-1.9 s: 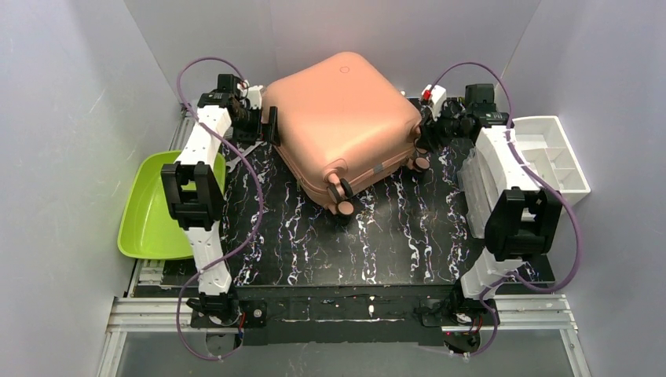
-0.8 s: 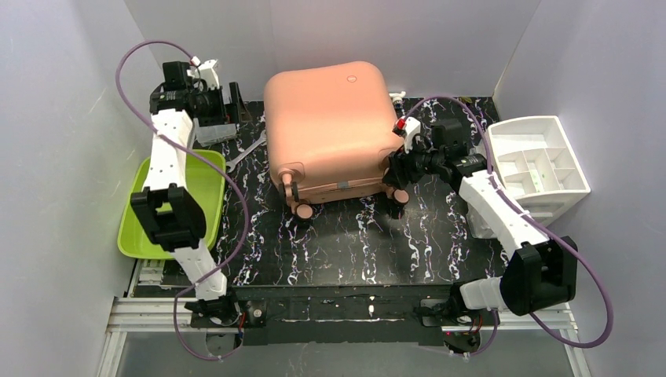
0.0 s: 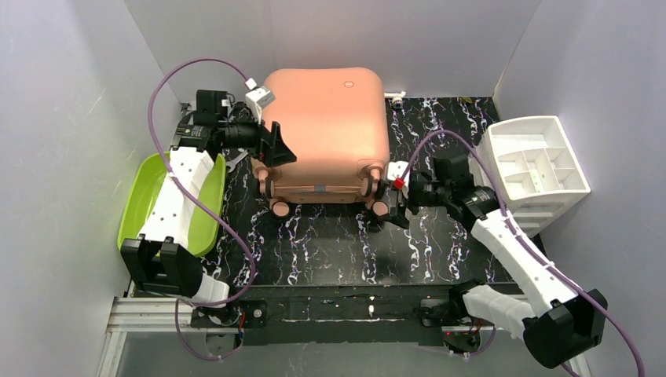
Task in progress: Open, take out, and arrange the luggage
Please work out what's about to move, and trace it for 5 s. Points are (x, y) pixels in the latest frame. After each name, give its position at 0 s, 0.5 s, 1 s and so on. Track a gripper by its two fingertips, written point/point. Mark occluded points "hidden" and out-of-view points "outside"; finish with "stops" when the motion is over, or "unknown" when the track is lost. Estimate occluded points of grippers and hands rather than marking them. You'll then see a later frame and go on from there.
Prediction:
pink hard-shell suitcase: (324, 136) (323, 131) (323, 126) (323, 120) stops
robot's left gripper: (280, 144)/(297, 157) (306, 167)/(318, 189) (310, 167)/(322, 187) (305, 163)/(321, 182) (306, 165)/(319, 186) (301, 165)/(313, 186) (294, 162)/(306, 183) (293, 166)/(305, 186) (287, 171)/(301, 192) stops
robot's right gripper: (377, 216)/(382, 184) (375, 201)/(390, 176) (380, 184)/(401, 165) (383, 164)/(404, 150) (376, 170)/(394, 155) (369, 177)/(384, 165) (365, 179)/(378, 170) (364, 174)/(375, 169) (371, 166)/(372, 165) (373, 166)/(373, 166) (385, 163)/(385, 163)

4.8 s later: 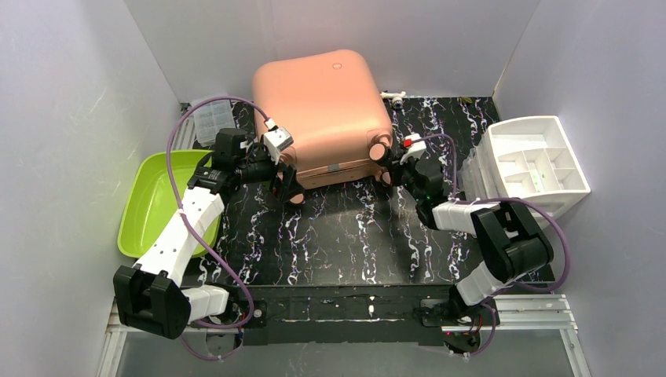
robot's left gripper: (284, 167)/(303, 188) (282, 165)/(301, 186) (277, 165)/(298, 186) (271, 164)/(292, 185) (262, 172)/(281, 194) (262, 188)/(278, 208) (276, 169)/(294, 189) (327, 157)/(343, 174) (284, 165)/(303, 191) (262, 177)/(283, 197) (255, 174)/(278, 194)
robot's right gripper: (389, 161)/(389, 161) (393, 144)/(393, 144) (390, 133)/(390, 133) (383, 116)/(383, 116) (377, 98)/(377, 98) (377, 89)/(388, 83) (394, 111)/(419, 94) (377, 150)/(394, 135) (366, 164)/(373, 158) (364, 165)/(368, 161) (360, 184)/(365, 173)

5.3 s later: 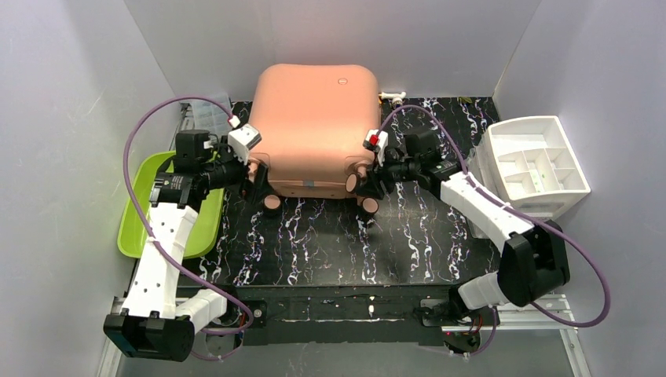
pink hard-shell suitcase: (314, 132) (309, 148) (306, 155) (311, 155) (320, 155) (322, 155) (322, 155) (324, 156) (339, 160) (350, 166) (351, 167)
robot's left gripper: (249, 170)/(273, 189) (228, 151)/(256, 166) (239, 129)/(263, 136) (251, 103)/(268, 103) (314, 95)/(329, 106) (301, 110)/(316, 118) (262, 101)/(283, 105) (279, 96)/(297, 94) (323, 93)/(340, 97) (261, 102)/(282, 106) (254, 165)/(275, 184)
robot's right gripper: (357, 193)/(362, 181) (359, 219)/(362, 204) (380, 164)/(386, 138) (392, 135)/(409, 126) (416, 115)/(440, 108) (421, 103)/(446, 98) (399, 99)/(415, 101) (399, 93)/(408, 97) (418, 97)/(426, 100) (404, 110)/(415, 109) (395, 123)/(411, 113)

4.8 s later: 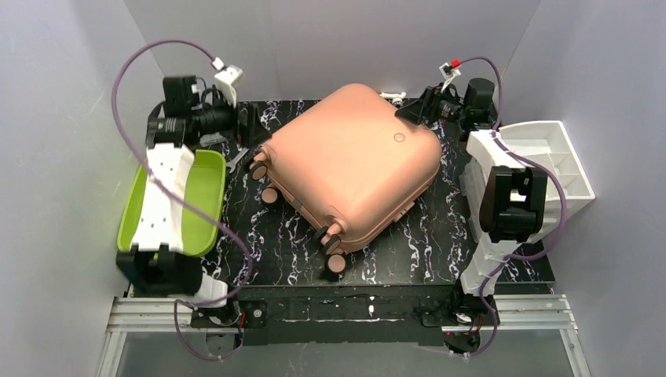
pink hard-shell suitcase: (351, 167) (351, 167) (351, 163) (348, 159) (348, 158) (347, 158) (326, 152) (318, 151) stops
robot's left gripper: (249, 121)/(272, 134) (253, 168)/(273, 186) (252, 147)/(274, 165) (233, 129)/(259, 141) (233, 119)/(262, 131) (239, 125)/(267, 136) (243, 144)/(269, 159) (254, 149)/(276, 172) (265, 167)/(285, 192) (256, 180)/(277, 204) (247, 183)/(270, 207)
robot's right gripper: (396, 111)/(408, 107) (399, 128)/(417, 116) (405, 137)/(425, 121) (405, 144)/(424, 125) (413, 176)/(431, 152) (411, 177)/(427, 154) (389, 169)/(403, 144) (383, 207)/(398, 187) (380, 192)/(397, 178) (387, 188)/(391, 185) (390, 192)/(390, 192)

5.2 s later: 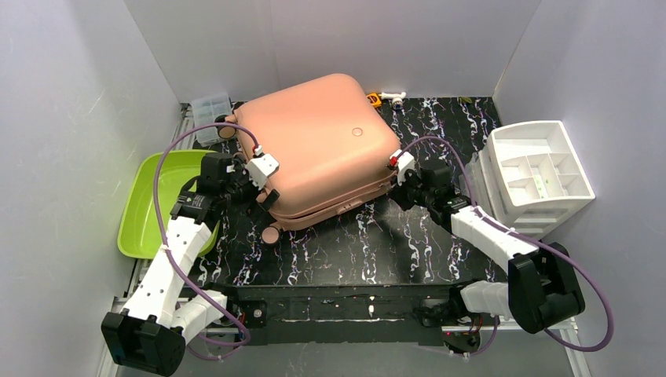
robot's left gripper: (246, 183)/(269, 207) (245, 184)/(269, 207) (245, 185)/(269, 208) (242, 188)/(266, 211) (237, 190)/(262, 211) (239, 192)/(262, 212) (236, 190)/(258, 211) (232, 181)/(257, 201) (211, 146)/(243, 158) (214, 104)/(243, 105) (253, 90)/(270, 87)
robot's right gripper: (390, 193)/(390, 193) (378, 195)/(386, 185) (384, 187)/(386, 186) (386, 187)/(388, 185) (399, 179)/(401, 178) (405, 158)/(407, 158) (392, 137)/(394, 136) (387, 132)/(388, 131) stops

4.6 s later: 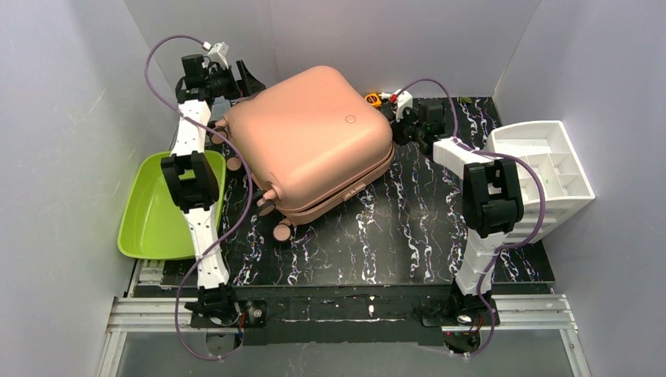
pink hard-shell suitcase: (310, 145) (311, 145) (316, 149) (325, 161) (331, 172) (333, 176) (333, 176) (333, 176) (333, 176) (333, 176) (337, 169)
robot's left gripper: (249, 90)/(266, 87) (279, 89)/(292, 92) (289, 90)/(301, 97) (313, 97)/(322, 111) (343, 114)/(343, 136) (359, 140)/(353, 155) (350, 130)/(350, 141) (347, 121)/(349, 129) (348, 117)/(351, 126) (349, 113)/(352, 125) (351, 116)/(350, 130)
robot's right gripper: (388, 132)/(390, 131) (385, 131)/(386, 130) (394, 145)/(394, 145) (405, 169)/(405, 169) (412, 166)/(412, 166) (425, 177)/(432, 166) (415, 214)/(424, 195) (409, 203)/(419, 185) (408, 198)/(410, 193) (410, 189)/(410, 189) (403, 161)/(403, 161)

